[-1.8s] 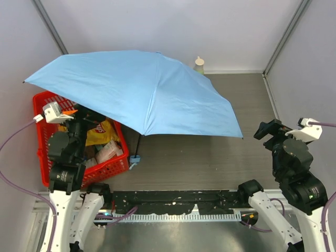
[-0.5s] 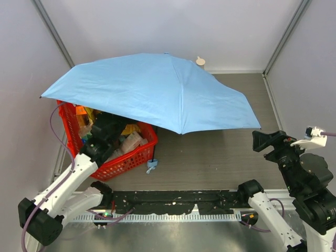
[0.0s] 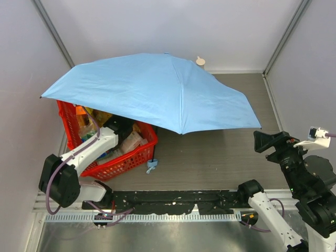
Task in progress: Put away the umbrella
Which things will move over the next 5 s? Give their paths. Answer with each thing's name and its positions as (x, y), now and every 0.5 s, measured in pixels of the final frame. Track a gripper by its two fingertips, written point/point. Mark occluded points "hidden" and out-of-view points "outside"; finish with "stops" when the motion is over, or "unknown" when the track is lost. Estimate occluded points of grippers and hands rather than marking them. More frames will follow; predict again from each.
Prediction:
light blue umbrella: (156, 93) (156, 93) (156, 93) (156, 93) (156, 93) (156, 93) (156, 93) (156, 93) (156, 93) (154, 92) (156, 82)
red basket of groceries: (105, 132) (103, 132) (103, 132) (103, 132) (103, 132) (103, 132) (102, 132) (101, 132) (88, 129) (69, 125) (69, 125)
robot's left gripper: (157, 96)/(165, 94) (130, 96)/(136, 91) (121, 110)/(129, 105) (157, 104)/(164, 100) (159, 105)/(166, 100) (120, 121)/(128, 115) (134, 105)/(142, 99) (164, 121)/(175, 118) (138, 123)/(149, 117) (143, 114)/(160, 112) (165, 107)/(167, 107)

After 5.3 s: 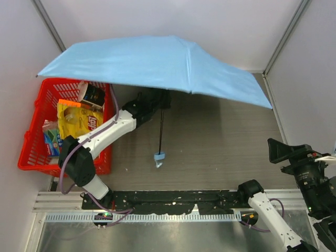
light blue umbrella: (158, 71) (186, 60) (209, 55) (212, 67) (215, 72) (218, 73) (229, 69) (226, 62) (209, 49) stops
robot's left gripper: (169, 97)/(171, 98) (197, 62)/(199, 62) (216, 99)/(217, 99) (219, 114)/(220, 114) (216, 119)/(218, 120) (197, 117)/(210, 121) (206, 120)/(219, 126) (210, 118)/(211, 118) (204, 105)/(205, 105) (205, 110)/(206, 110) (204, 111)/(205, 111)
robot's right gripper: (269, 137)/(284, 143) (241, 138)/(254, 138) (226, 87)/(234, 94) (216, 74)/(223, 82) (211, 76)/(213, 78) (217, 76)/(218, 77) (236, 73)/(237, 74) (221, 72)/(228, 77) (208, 76)/(212, 83) (207, 58)/(207, 69) (202, 49)/(201, 59)

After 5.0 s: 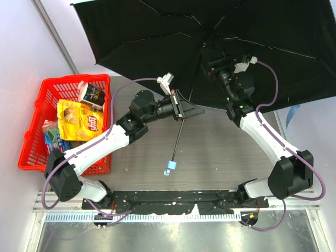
light blue umbrella: (208, 49) (208, 51) (209, 53) (211, 55) (216, 59) (215, 55) (214, 47) (204, 58) (197, 69) (206, 69) (205, 81)
robot's left gripper: (204, 111)/(205, 111) (204, 110)/(205, 110) (204, 114)/(204, 113) (203, 112)/(203, 112) (196, 112)/(197, 111) (198, 109)/(200, 107) (191, 119)/(193, 118) (192, 114)/(193, 114) (193, 108)/(194, 108) (191, 121)/(192, 120) (193, 113)/(193, 113)
robot's right gripper: (202, 49)/(200, 58) (203, 45)/(200, 54) (207, 42)/(205, 47) (203, 45)/(202, 46) (201, 62)/(200, 65) (197, 60)/(197, 63) (200, 43)/(201, 45) (196, 51)/(197, 54) (182, 83)/(182, 85) (192, 80)/(193, 82) (185, 100)/(186, 102)

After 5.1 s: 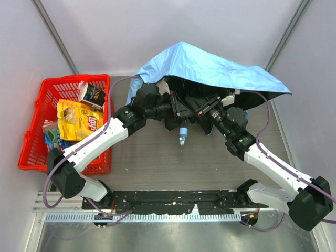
light blue umbrella: (204, 84) (215, 87) (220, 101) (217, 102) (213, 103) (211, 104) (210, 107) (194, 105) (173, 102) (178, 109) (199, 108)
robot's left gripper: (193, 114)/(194, 113) (166, 133)/(171, 141) (134, 74)/(150, 76) (168, 93)/(178, 97) (145, 94)/(153, 103) (175, 91)/(184, 92) (188, 83)/(189, 83) (162, 79)/(163, 79) (158, 85)/(159, 85) (162, 86)/(165, 85) (136, 78)/(148, 79)
robot's right gripper: (187, 98)/(188, 100) (203, 83)/(204, 83) (197, 113)/(198, 110) (197, 115)/(197, 111) (195, 109)/(195, 106) (194, 107)/(194, 105) (193, 112)/(193, 109) (199, 117)/(206, 116) (186, 133)/(195, 125) (175, 125)/(176, 124) (200, 114)/(201, 114)

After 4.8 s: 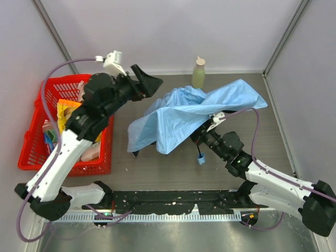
light blue umbrella: (189, 114) (215, 98) (216, 98) (219, 92) (221, 85) (220, 87) (214, 92) (209, 95) (212, 93) (214, 92) (211, 94)
robot's left gripper: (148, 82)/(162, 79) (170, 90)/(175, 93) (211, 98)/(217, 97) (210, 105)/(217, 106) (143, 101)/(154, 105) (152, 114)/(163, 114) (200, 98)/(201, 99) (162, 112)/(172, 124) (141, 102)/(156, 98) (184, 94)/(185, 92) (183, 103)/(185, 109)
robot's right gripper: (185, 125)/(186, 124) (202, 111)/(203, 110) (200, 114)/(201, 113) (196, 120)/(196, 119) (211, 100)/(211, 100) (213, 101)/(212, 101) (200, 114)/(199, 114) (206, 105)/(206, 104) (209, 105)/(208, 104) (210, 106)/(210, 106) (208, 111)/(208, 111)

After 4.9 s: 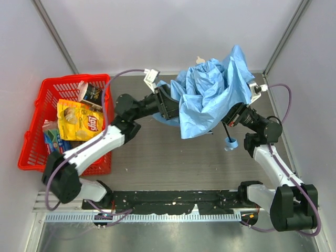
light blue umbrella: (210, 94) (219, 93) (212, 97) (214, 97) (215, 96) (209, 97) (196, 102) (196, 102) (197, 103) (199, 103) (202, 102)
robot's left gripper: (193, 103)/(192, 107) (151, 102)/(160, 108) (171, 89)/(178, 94) (192, 89)/(201, 94) (207, 85)/(212, 90) (207, 87)/(208, 88) (193, 85)/(194, 86) (187, 88)/(193, 88) (188, 88)/(192, 87) (180, 95)/(184, 97) (185, 88)/(192, 89)
robot's right gripper: (208, 110)/(208, 109) (208, 114)/(208, 112) (206, 116)/(206, 115) (205, 117)/(205, 116) (204, 119)/(204, 117) (203, 121)/(204, 114) (198, 127)/(202, 119) (193, 126)/(193, 125) (191, 125)/(192, 124) stops

